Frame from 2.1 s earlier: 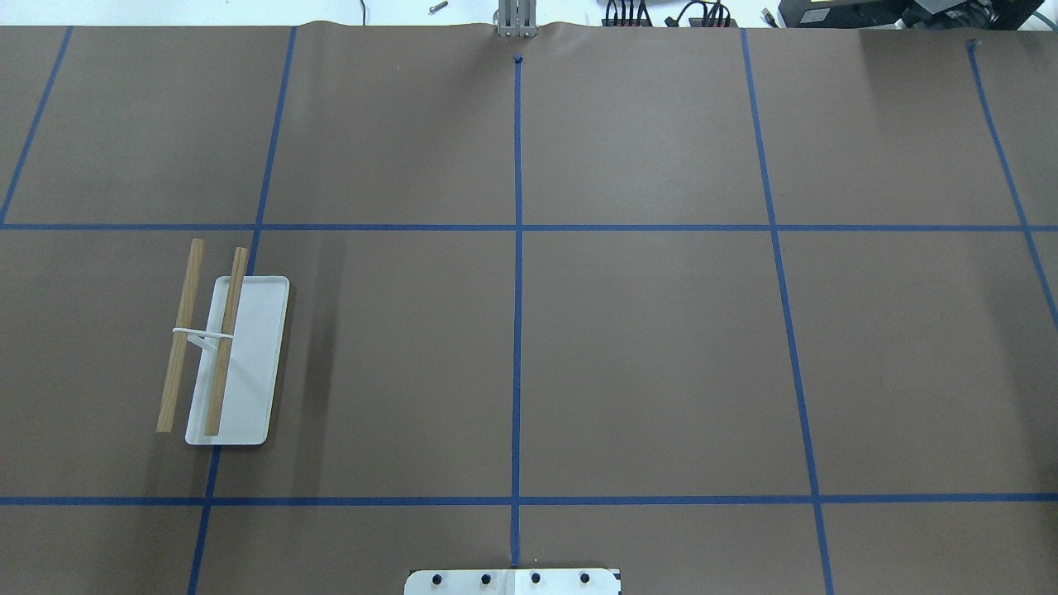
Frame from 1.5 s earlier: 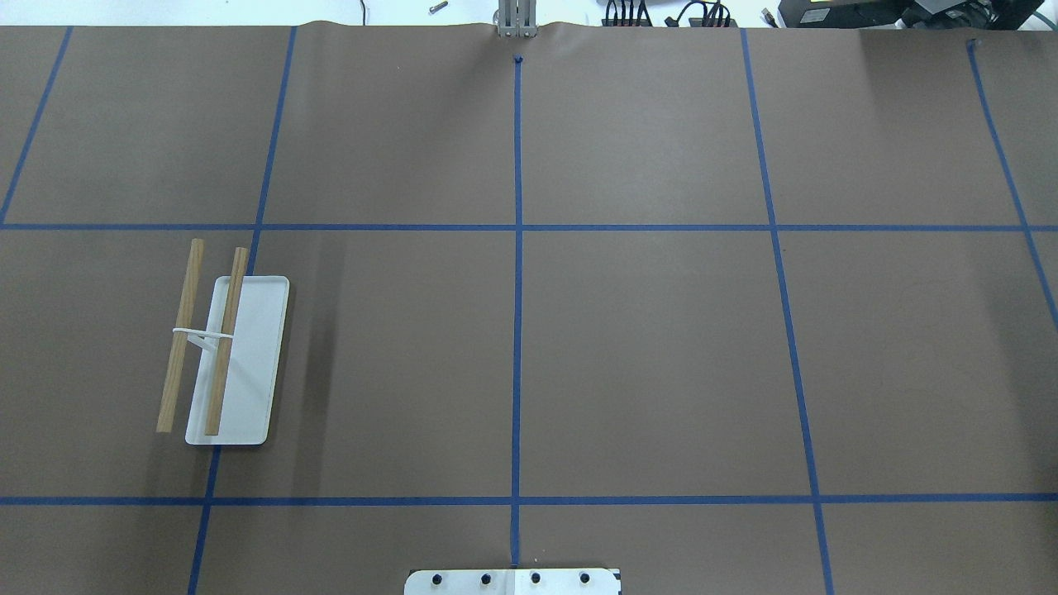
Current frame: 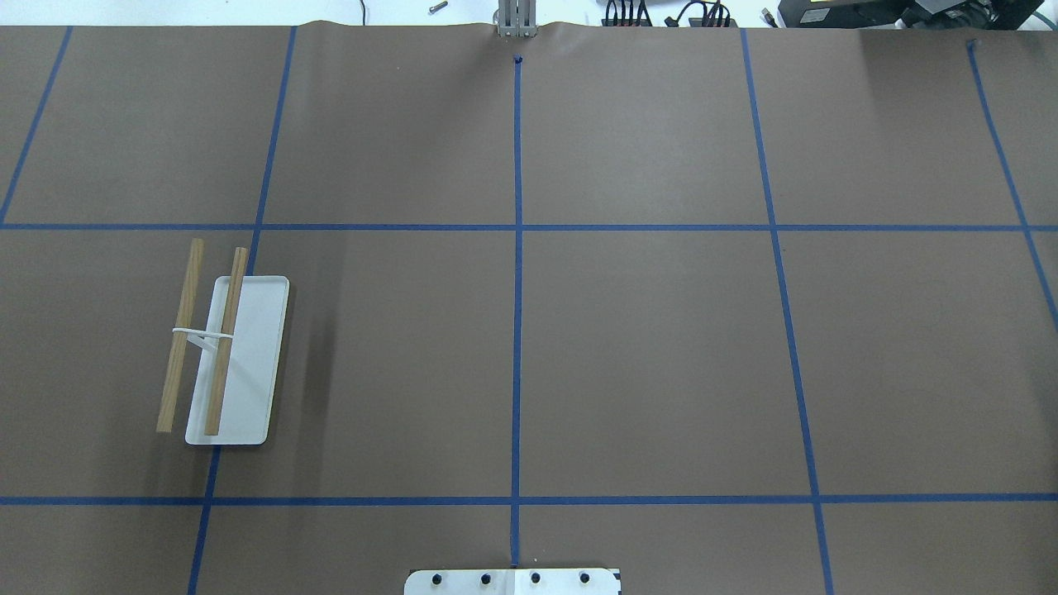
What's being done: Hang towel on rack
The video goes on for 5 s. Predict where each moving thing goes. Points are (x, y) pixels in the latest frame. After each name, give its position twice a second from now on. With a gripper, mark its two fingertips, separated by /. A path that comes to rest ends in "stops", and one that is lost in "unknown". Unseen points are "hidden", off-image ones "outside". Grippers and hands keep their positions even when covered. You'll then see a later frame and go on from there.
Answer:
blue and grey towel: hidden hidden hidden hidden hidden hidden (1051, 456) (1045, 451) (1021, 386) (976, 220) (819, 154)
robot's right gripper: outside outside outside outside outside outside outside outside outside (1035, 170)/(1037, 169) (867, 92)/(870, 91)

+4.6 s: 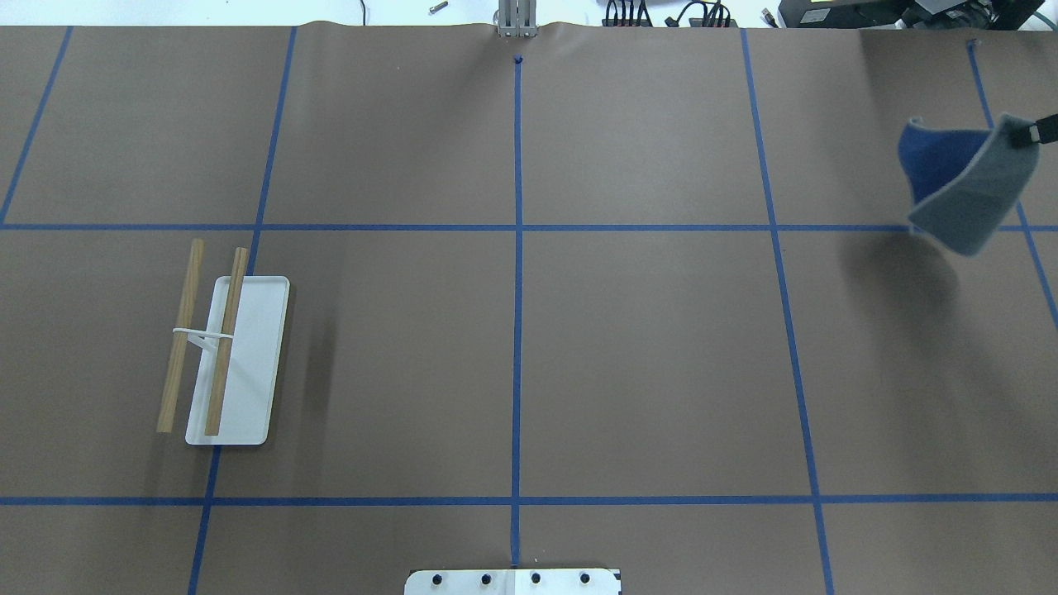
blue and grey towel: (965, 182) (789, 156) (668, 178) (585, 199) (527, 214) (513, 215) (508, 205) (512, 193) (513, 194) (506, 211) (434, 250)
robot's left gripper: outside outside (81, 105)/(124, 75) (301, 151)/(343, 91) (389, 181)/(420, 108) (414, 199)/(440, 128) (419, 209)/(445, 141) (432, 222)/(456, 161) (452, 207)/(459, 189) (456, 197)/(457, 196) (450, 185)/(451, 184)
robot's right gripper: (1011, 142)/(1014, 142) (828, 88)/(831, 88) (695, 129)/(698, 128) (593, 160)/(596, 159) (540, 176)/(543, 175) (528, 174)/(531, 173) (524, 163)/(528, 162) (530, 148)/(533, 147) (534, 145)/(537, 143) (540, 153)/(544, 151) (542, 167)/(606, 148)

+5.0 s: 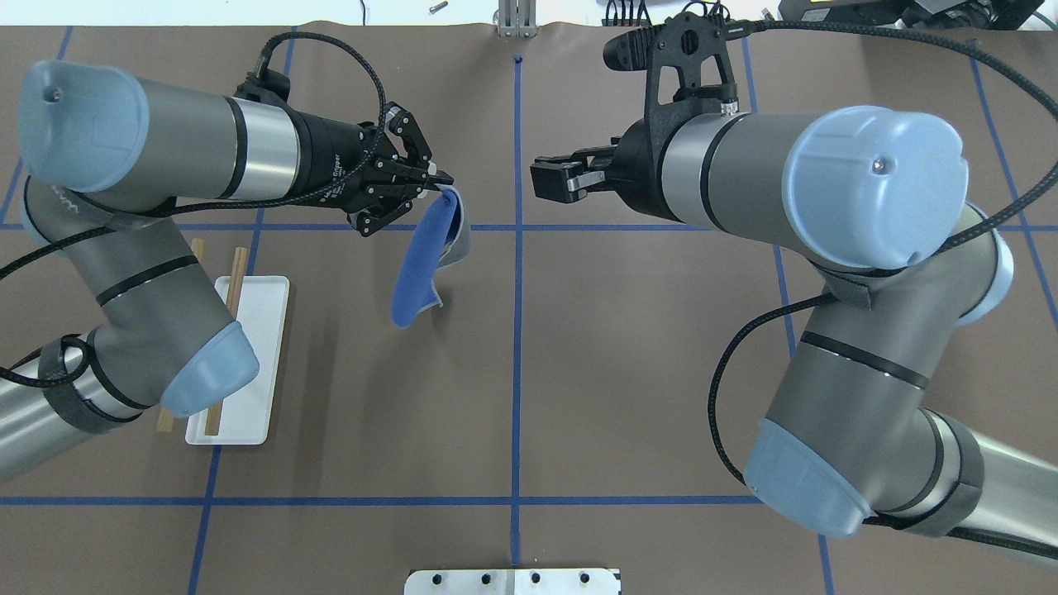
blue and grey towel: (428, 253) (453, 234) (369, 224) (298, 271) (236, 291) (195, 296) (207, 302) stops
robot's left gripper: (449, 183)/(450, 182) (424, 164)/(424, 163) (326, 158)/(327, 157) (231, 227)/(231, 227) (129, 259)/(130, 259) (66, 257)/(66, 257) (44, 253)/(60, 256) outside/(31, 233) outside outside outside
robot's right gripper: (545, 168)/(612, 149) (653, 163)/(732, 149) (788, 170)/(866, 150) (925, 206)/(998, 176) (994, 226)/outside (1043, 233)/outside (1048, 236)/outside outside outside outside outside

